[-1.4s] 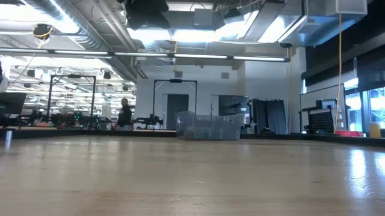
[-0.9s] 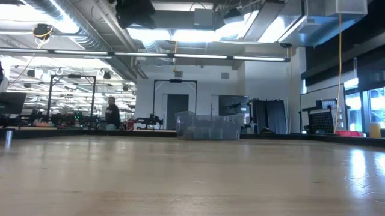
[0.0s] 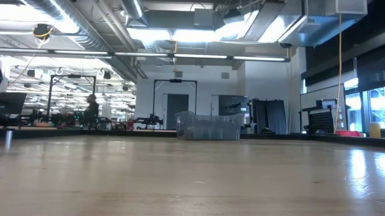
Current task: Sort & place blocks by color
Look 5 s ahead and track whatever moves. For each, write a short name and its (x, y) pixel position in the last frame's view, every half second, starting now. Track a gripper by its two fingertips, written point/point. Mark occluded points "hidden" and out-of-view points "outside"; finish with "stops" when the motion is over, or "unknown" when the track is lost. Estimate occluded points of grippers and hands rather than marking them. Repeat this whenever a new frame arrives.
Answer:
robot's left gripper: outside outside outside outside outside (88, 19)/(88, 18) (90, 35)/(90, 35) stops
robot's right gripper: outside outside outside outside outside (353, 11)/(353, 11) (353, 22)/(353, 22) stops

